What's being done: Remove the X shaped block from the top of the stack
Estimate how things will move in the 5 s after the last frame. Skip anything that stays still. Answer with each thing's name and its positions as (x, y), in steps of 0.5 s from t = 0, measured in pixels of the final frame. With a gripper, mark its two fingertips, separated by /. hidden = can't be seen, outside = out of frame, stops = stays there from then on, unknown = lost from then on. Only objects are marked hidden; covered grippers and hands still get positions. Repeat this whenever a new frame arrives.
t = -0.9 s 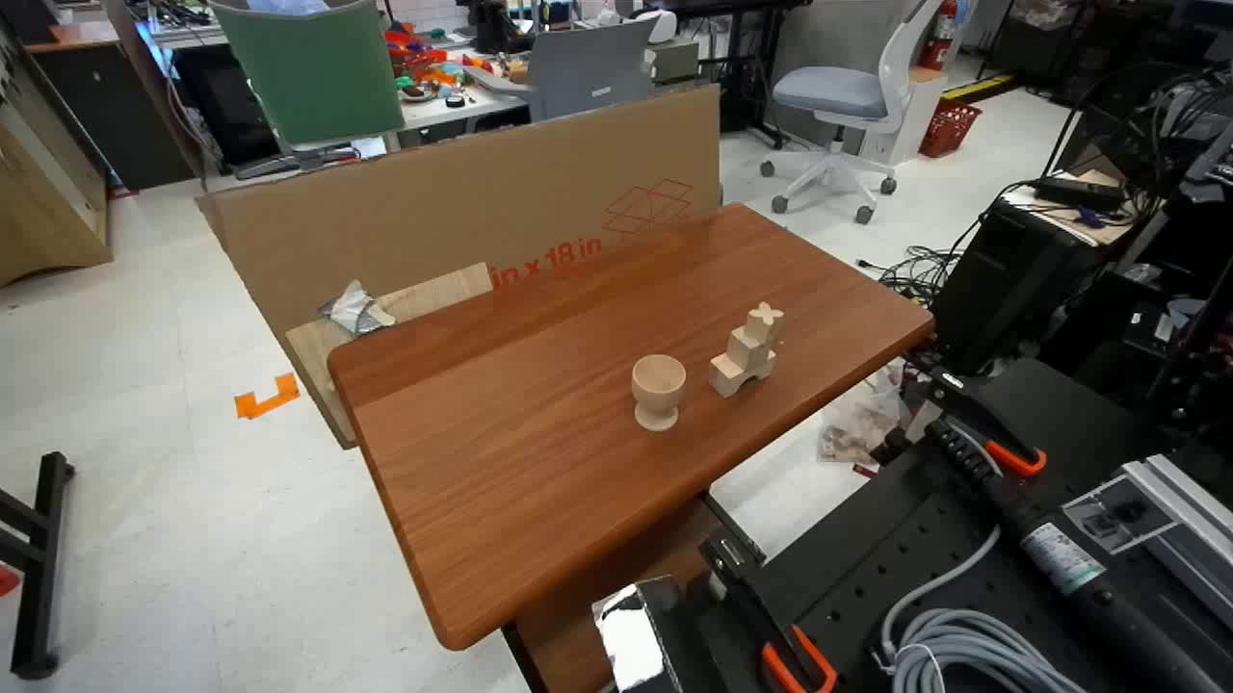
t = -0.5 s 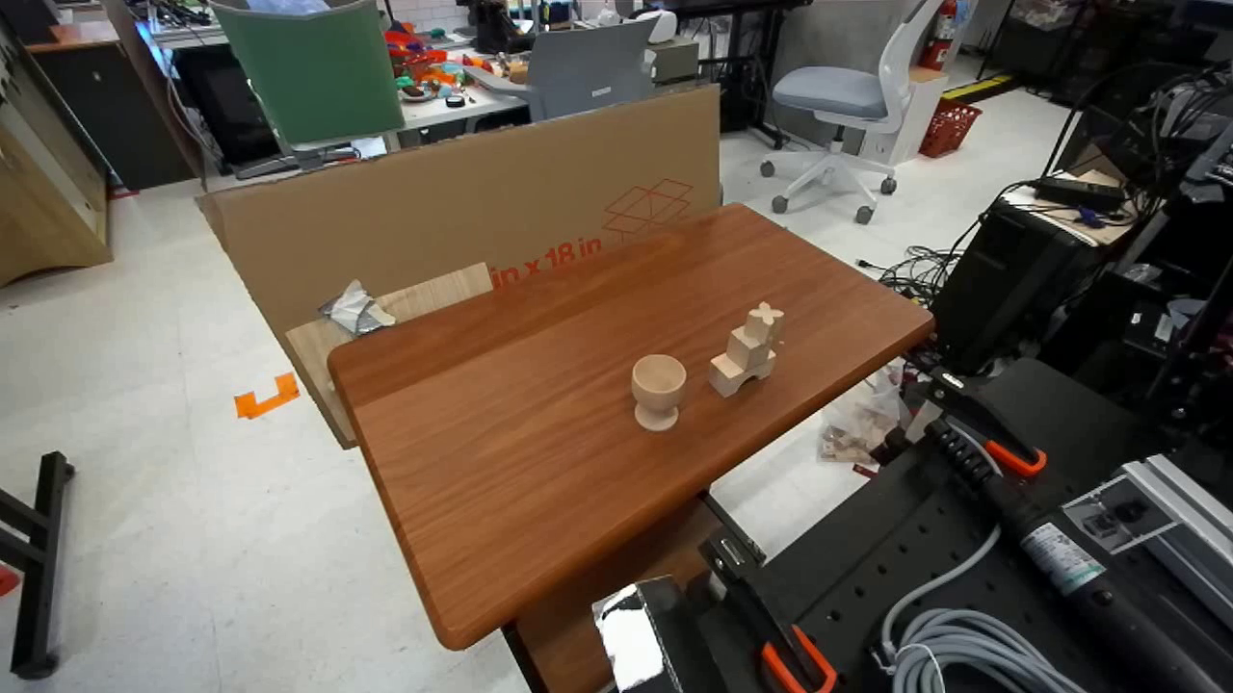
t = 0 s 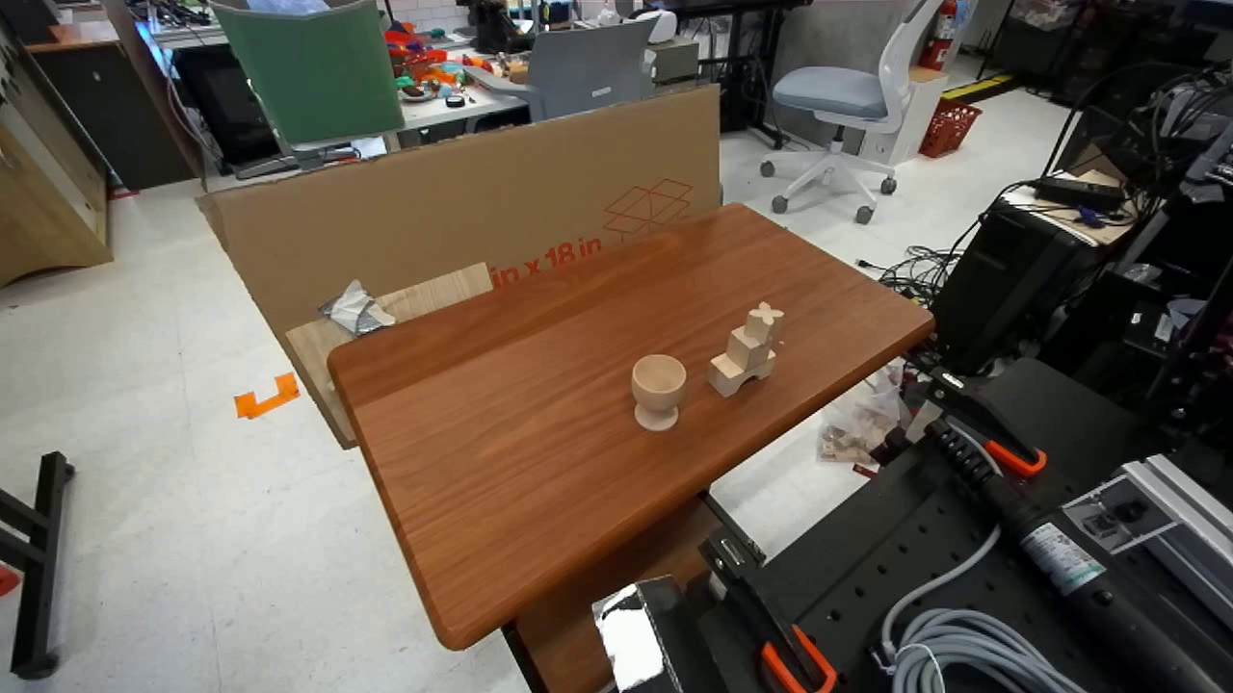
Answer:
X-shaped wooden block: (765, 320) (765, 320) (765, 320) (765, 320) (765, 320) (765, 320) (765, 320) (765, 319) (767, 314) (787, 239) (788, 205)
gripper: outside outside outside (951, 82)/(867, 75) (845, 213)/(778, 246) (828, 262)/(771, 307) (802, 281)/(748, 327) (773, 308)/(749, 328) (773, 304)/(756, 318) (815, 229)/(796, 239) (795, 188)/(775, 193)

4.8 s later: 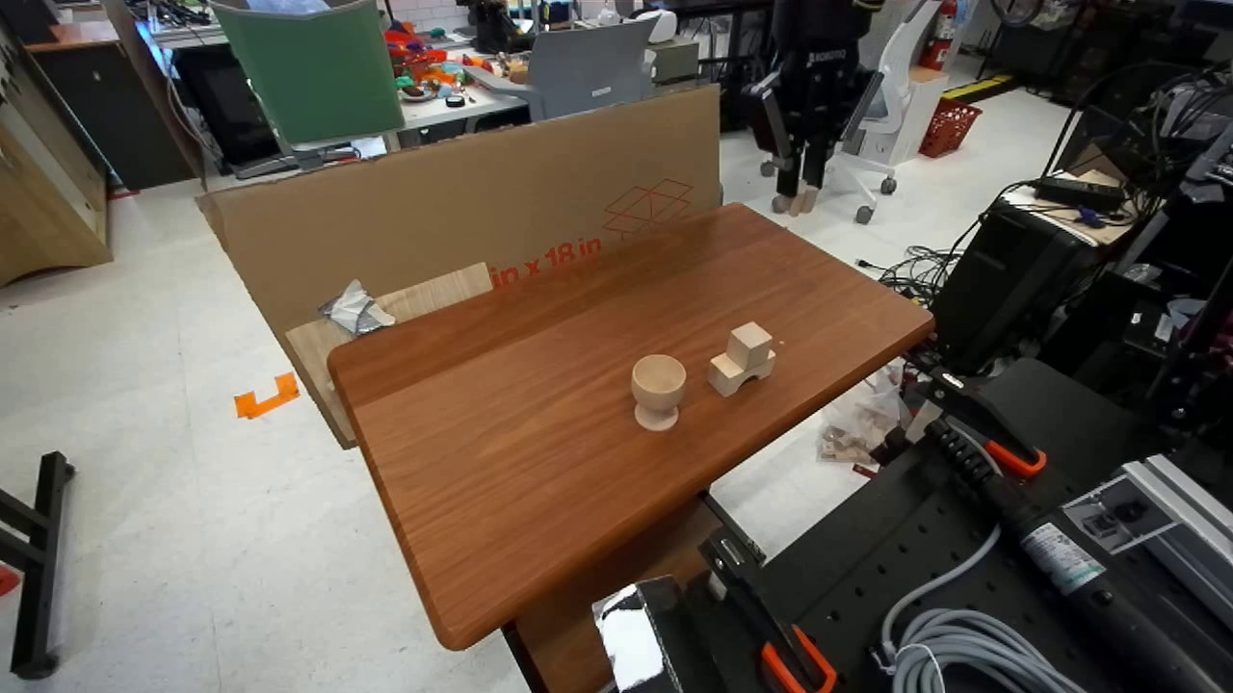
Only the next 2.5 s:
X-shaped wooden block: (799, 194) (771, 220) (743, 246) (728, 261) stops
gripper: (811, 188)/(791, 195) (771, 205)/(751, 210) (744, 237)/(726, 243) (738, 253)/(719, 260) (753, 188)/(698, 204) (821, 136)/(752, 154)

